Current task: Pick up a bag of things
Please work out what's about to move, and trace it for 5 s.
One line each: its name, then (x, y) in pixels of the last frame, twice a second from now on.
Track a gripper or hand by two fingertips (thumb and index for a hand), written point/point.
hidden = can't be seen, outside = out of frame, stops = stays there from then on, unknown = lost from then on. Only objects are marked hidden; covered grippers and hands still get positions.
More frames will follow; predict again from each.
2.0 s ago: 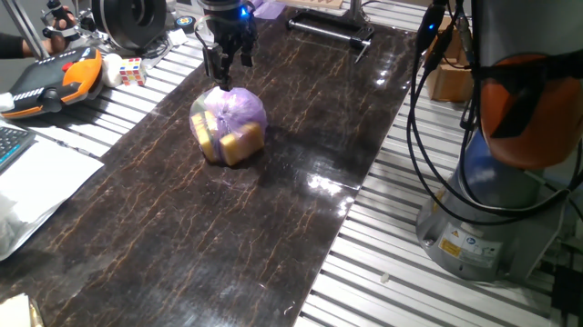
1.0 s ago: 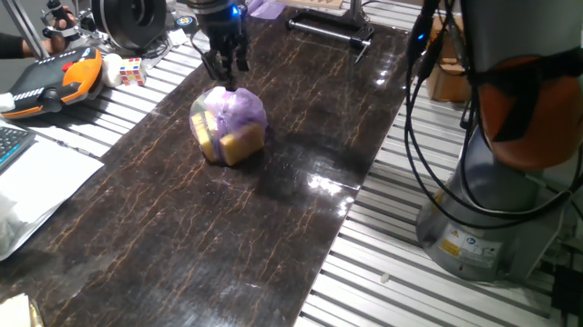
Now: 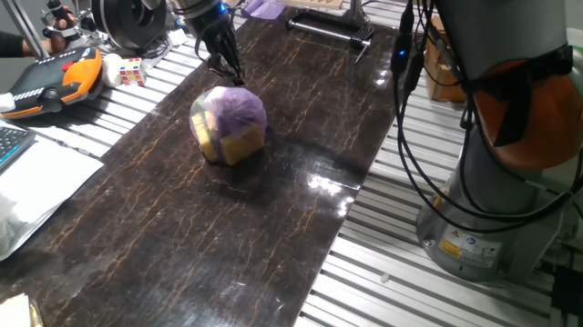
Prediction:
human hand: (56, 25)/(73, 20) (56, 25)/(73, 20) (47, 16)/(66, 11) (32, 8)/(49, 5) outside outside outside (21, 6)/(35, 3) (22, 8)/(37, 4) stops
gripper: (240, 82)/(240, 82) (240, 82)/(240, 82) (240, 82)/(240, 82) (240, 82)/(240, 82) (240, 82)/(240, 82) (232, 92)/(238, 81) (223, 102)/(233, 87) (221, 112)/(231, 96) (219, 116)/(232, 98) (218, 121)/(232, 101) (218, 125)/(232, 105)

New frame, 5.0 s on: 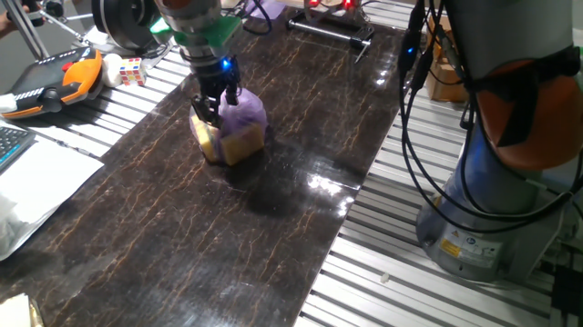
gripper: (218, 125)/(232, 105) (218, 129)/(232, 109) (218, 133)/(233, 112) (219, 136)/(234, 116) (219, 137)/(235, 117) (220, 139)/(236, 118) (219, 140)/(236, 118) (220, 144)/(238, 122) (220, 143)/(237, 121) (225, 140)/(233, 127) (228, 133)/(228, 132)

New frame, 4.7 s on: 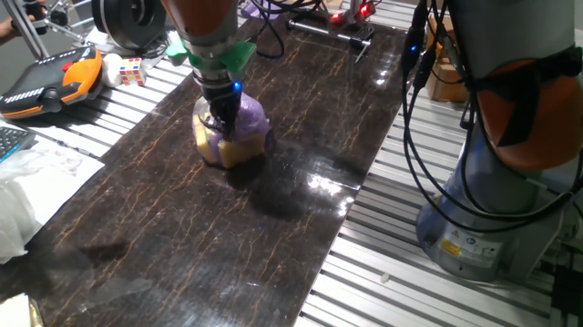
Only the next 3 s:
purple plastic bag of sponges: (231, 130) (230, 130) (234, 122) (245, 103) (255, 83) (259, 76) (257, 77)
human hand: (29, 17)/(45, 11) (24, 12)/(40, 6) (21, 8)/(36, 4) outside outside outside outside
gripper: (226, 137)/(231, 130) (227, 130)/(227, 130) (225, 113)/(226, 113) (239, 93)/(239, 93) (256, 67)/(256, 67) (255, 53)/(255, 53) (253, 56)/(253, 56)

